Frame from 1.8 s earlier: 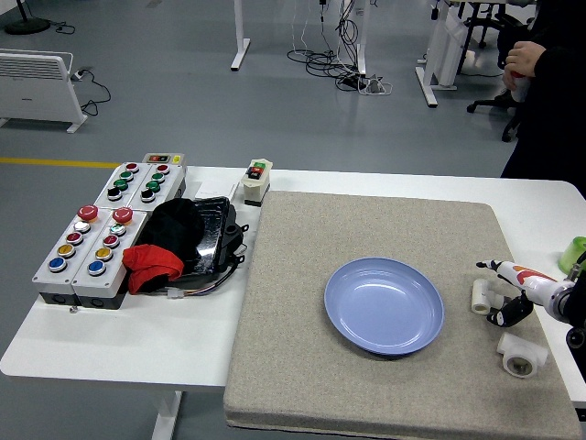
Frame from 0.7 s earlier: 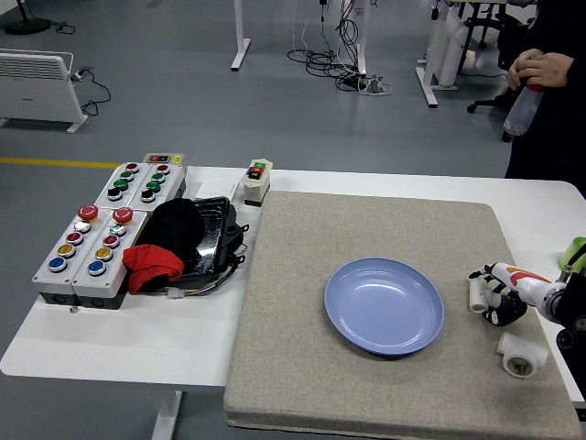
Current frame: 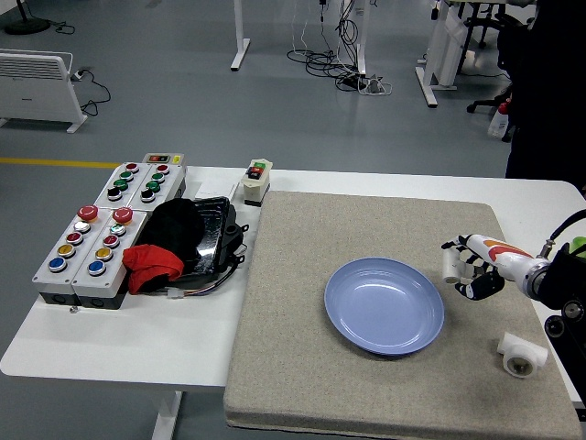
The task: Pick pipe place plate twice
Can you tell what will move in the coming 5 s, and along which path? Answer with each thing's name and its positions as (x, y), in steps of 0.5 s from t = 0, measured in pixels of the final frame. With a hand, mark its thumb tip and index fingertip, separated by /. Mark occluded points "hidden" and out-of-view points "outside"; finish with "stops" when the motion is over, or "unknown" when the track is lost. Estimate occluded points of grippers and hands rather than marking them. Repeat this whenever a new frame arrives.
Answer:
white T pipe fitting with metal nut: (457, 267) (386, 268) (358, 304) (355, 317) stops
clear spray bottle with red top: (500, 120) (490, 143) (519, 120) (561, 153) (571, 168) (571, 173) stops
robot hand: (456, 286)/(442, 247) (388, 287)/(366, 248) (365, 320)/(336, 287) (368, 335)/(335, 288) (410, 311)/(385, 253) (460, 311)/(447, 247) (500, 349)/(493, 283) (518, 365)/(504, 300) (518, 368)/(505, 312) (515, 367)/(504, 323) (514, 363)/(504, 331)
human hand on the left: outside (503, 123)/(497, 126) (528, 87)/(516, 102) (564, 116)/(556, 133) (570, 125)/(557, 139) (572, 107)/(558, 121) (576, 104)/(566, 119) (571, 137)/(562, 152) (565, 135)/(556, 148) (547, 126)/(542, 137) (531, 114)/(537, 121)
human hand on the right: (580, 187)/(584, 196) (578, 185)/(583, 196) (549, 78)/(541, 88) (567, 77)/(551, 101) (572, 86)/(550, 117) (573, 98)/(551, 128) (573, 111)/(562, 139) (569, 111)/(568, 145) (568, 115)/(564, 145) (567, 123)/(554, 141) (555, 128)/(555, 149)

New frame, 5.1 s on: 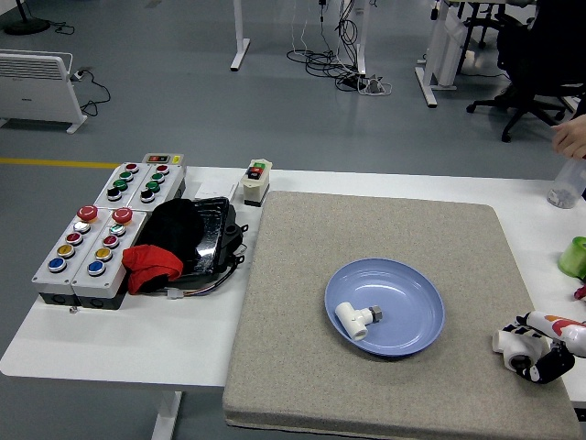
large white T pipe fitting: (518, 349) (515, 342) (502, 303) (434, 305) (402, 306) (397, 314) (401, 321) stops
clear spray bottle with red top: (570, 175) (571, 174) (570, 174) (571, 174) (567, 170) (544, 166) (554, 170) (557, 174) (554, 175) stops
robot hand: (513, 362)/(503, 331) (509, 355)/(499, 322) (494, 317)/(485, 284) (430, 315)/(413, 285) (400, 313)/(380, 284) (401, 308)/(378, 261) (412, 260)/(395, 209) (516, 178)/(507, 141) outside outside outside
human hand on the left: outside outside outside outside (526, 128)/(533, 138) (516, 128)/(518, 134) (507, 127)/(512, 136) outside outside (458, 137)/(456, 144) (384, 137)/(375, 149)
human hand on the right: (554, 127)/(553, 148) (565, 128)/(548, 138) (564, 142)/(553, 137) (573, 136)/(558, 131) (575, 128)/(559, 123) (559, 127)/(547, 120) (565, 133)/(550, 133) (565, 137)/(551, 144) (564, 137)/(553, 147) (562, 137)/(555, 147) (544, 141)/(551, 155)

